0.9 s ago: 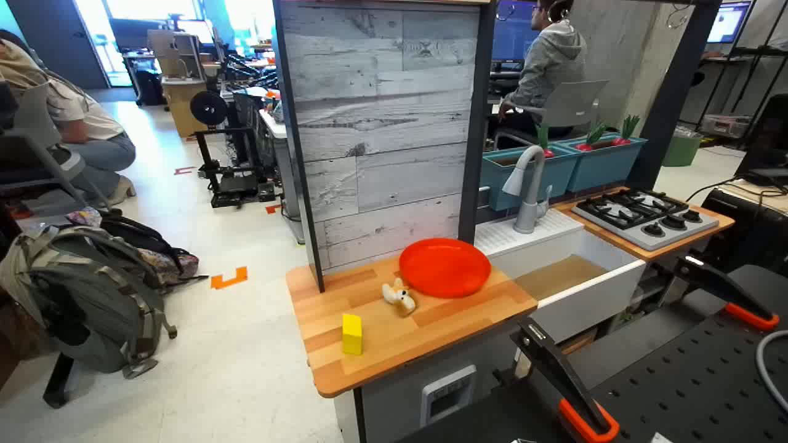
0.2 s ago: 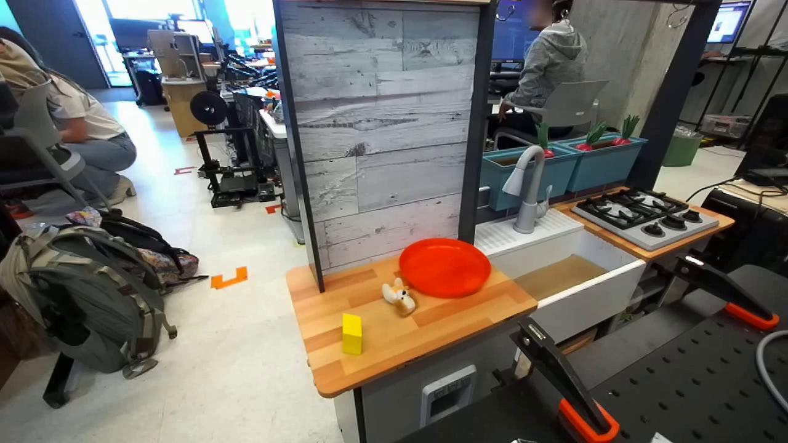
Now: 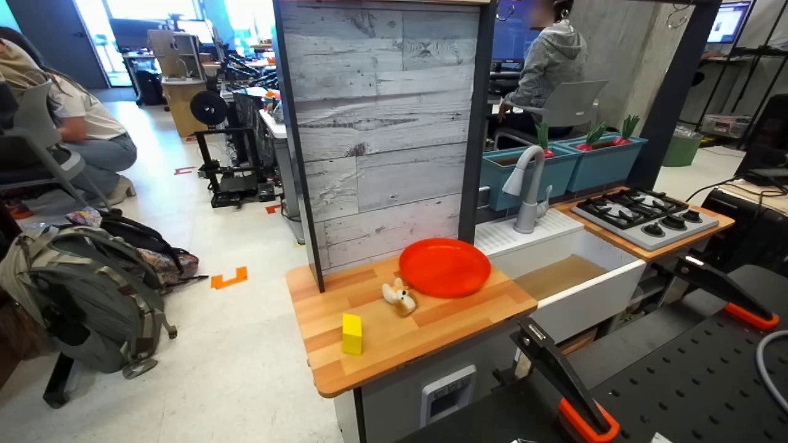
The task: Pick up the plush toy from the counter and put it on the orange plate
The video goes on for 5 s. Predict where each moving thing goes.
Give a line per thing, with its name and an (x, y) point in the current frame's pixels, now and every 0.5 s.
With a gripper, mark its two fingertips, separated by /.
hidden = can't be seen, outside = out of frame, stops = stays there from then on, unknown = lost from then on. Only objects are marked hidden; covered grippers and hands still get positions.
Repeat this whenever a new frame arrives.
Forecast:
small plush toy: (399, 298) (399, 298) (399, 298) (399, 298) (398, 298) (397, 298) (396, 298) (391, 293) (406, 250) (435, 243) (452, 252)
gripper: outside outside (614, 40)/(567, 57) (497, 165)/(457, 184) (434, 240)/(396, 260) (418, 279)/(382, 299) (408, 299)/(391, 310) (398, 299)/(392, 303) (409, 257)/(404, 260) (447, 238)/(441, 240) (460, 260)/(455, 263)

